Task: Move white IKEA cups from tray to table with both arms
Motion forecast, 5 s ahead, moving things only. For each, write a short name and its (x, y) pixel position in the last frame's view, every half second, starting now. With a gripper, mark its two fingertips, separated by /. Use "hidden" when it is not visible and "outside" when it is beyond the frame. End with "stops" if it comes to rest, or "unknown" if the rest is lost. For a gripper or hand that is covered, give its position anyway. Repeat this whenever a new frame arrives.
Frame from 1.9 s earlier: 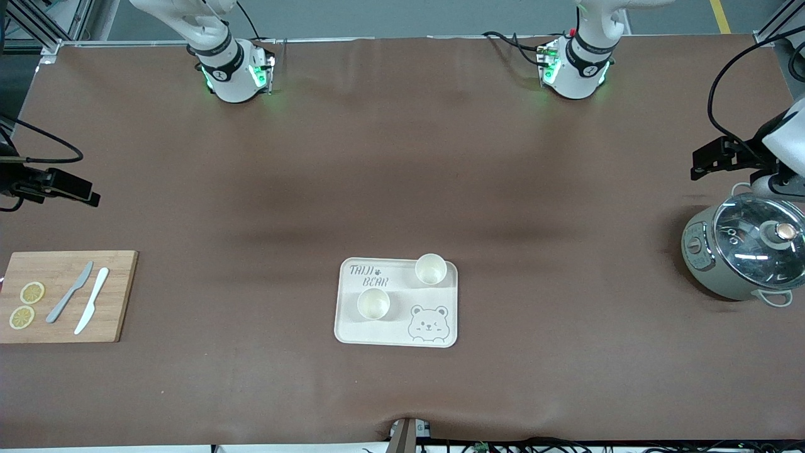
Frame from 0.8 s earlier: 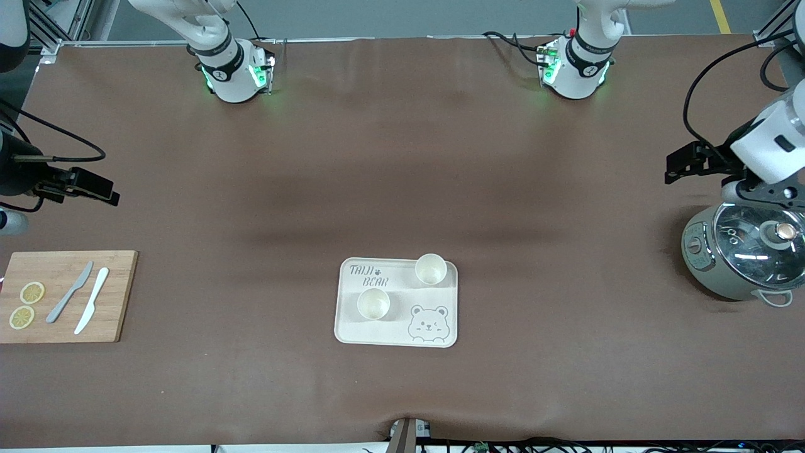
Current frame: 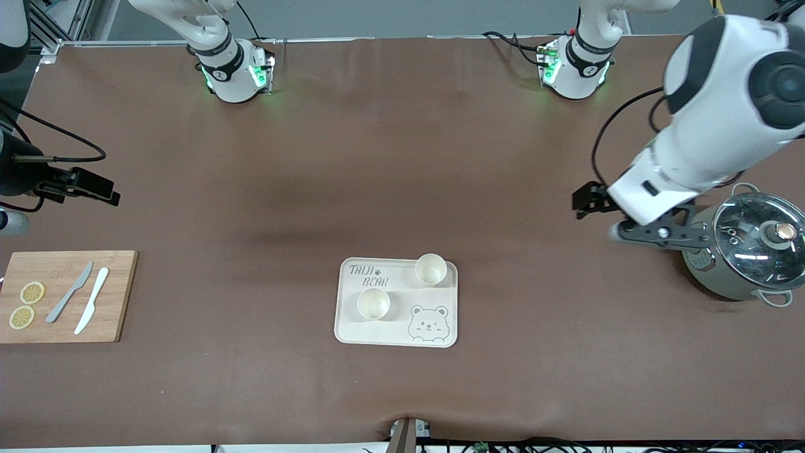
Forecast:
robot's left gripper: (579, 215)/(628, 221) (505, 233)/(552, 238) (473, 250)/(517, 256) (459, 261)/(499, 266) (446, 261)/(484, 266) (435, 258)/(470, 263) (435, 259)/(470, 264) (434, 264)/(469, 270) (432, 270)/(466, 275) (435, 272)/(450, 273) (441, 273)/(442, 273)
robot's right gripper: (67, 198)/(117, 201) (68, 198)/(117, 201) (67, 201)/(117, 203) (71, 206)/(121, 207) (107, 218)/(155, 221) (167, 246)/(210, 254) (246, 269)/(284, 282) (283, 283)/(318, 299) (304, 294)/(336, 310) (324, 300)/(354, 315) (327, 297)/(358, 312)

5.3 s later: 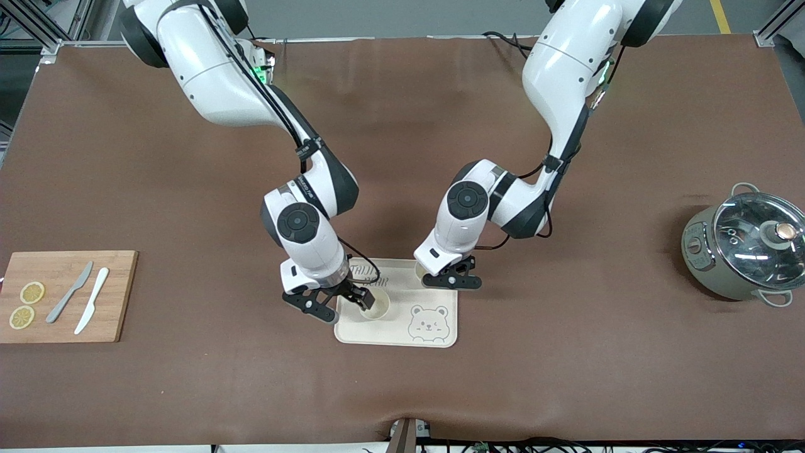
white cup: (430, 269) (447, 268) (503, 257) (555, 241) (577, 226) (585, 215) (588, 211) (601, 213) (615, 221) (617, 226) (618, 229)
white cup: (374, 303) (374, 303) (374, 303) (374, 303) (374, 303) (374, 303) (374, 300) (373, 296) (372, 295) (369, 290) (326, 274)
robot's left gripper: (442, 273)/(443, 273) (462, 271)/(463, 271) (522, 263)/(523, 263) (570, 242)/(571, 243) (596, 228)/(597, 228) (597, 218)/(598, 218) (598, 214)/(599, 215) (617, 214)/(618, 215) (628, 227)/(629, 228) (630, 231)/(631, 232) (628, 234)/(632, 235)
robot's right gripper: (333, 293)/(364, 307) (344, 286)/(375, 299) (346, 284)/(377, 298) (348, 285)/(378, 298) (353, 285)/(379, 296) (354, 288)/(377, 297) (360, 291)/(371, 296) (365, 294)/(366, 295) (363, 296)/(364, 296) (359, 287)/(360, 288) (322, 270)/(323, 271)

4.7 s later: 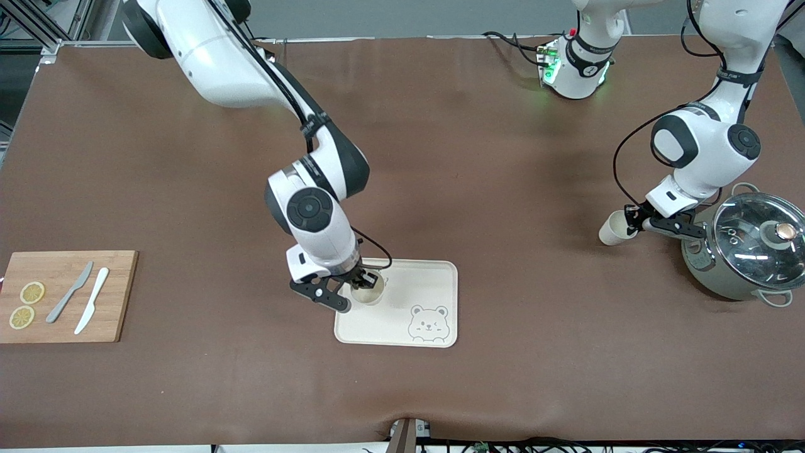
white cup: (367, 288) (299, 265) (226, 257) (170, 256) (156, 266) (167, 278) (176, 287) (188, 294) (194, 297) stops
robot's left gripper: (630, 233)/(631, 233) (625, 236)/(635, 239) (624, 238)/(639, 242) (628, 239)/(644, 242) (626, 234)/(650, 239) (626, 229)/(651, 234) (626, 222)/(651, 228) (635, 222)/(663, 229) (663, 236)/(703, 240) (652, 233)/(693, 239) (613, 232)/(651, 229)
robot's right gripper: (356, 284)/(357, 284) (287, 263)/(289, 263) (215, 250)/(216, 250) (148, 258)/(149, 258) (142, 269)/(143, 269) (155, 282)/(156, 282) (163, 290)/(165, 290) (178, 298)/(179, 297) (183, 301)/(184, 301) stops

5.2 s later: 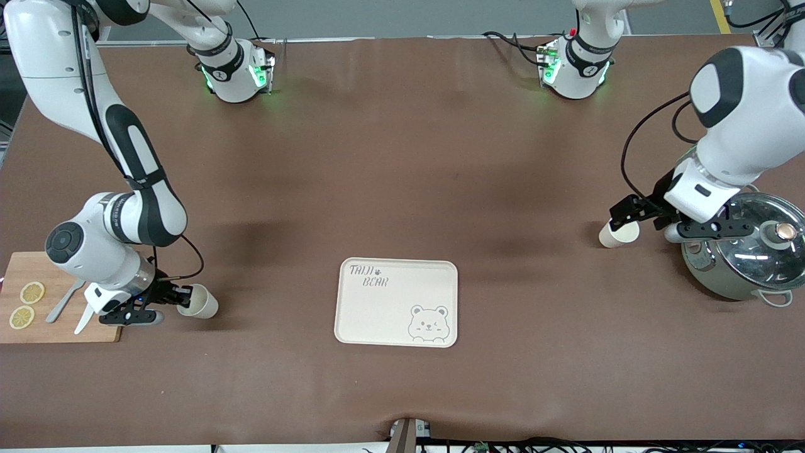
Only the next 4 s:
robot's left gripper: (613, 228)/(654, 227) (635, 217)/(680, 216) (653, 210)/(700, 209) (655, 207)/(703, 206) (661, 196)/(711, 196) (678, 176)/(731, 177) (700, 175)/(754, 178) (693, 169)/(750, 172) (690, 170)/(748, 176)
robot's right gripper: (186, 304)/(187, 304) (187, 304)/(188, 304) (175, 304)/(198, 303) (164, 306)/(197, 305) (145, 295)/(181, 292) (145, 268)/(183, 267) (169, 257)/(209, 259) (141, 257)/(182, 258) (122, 249)/(164, 249)

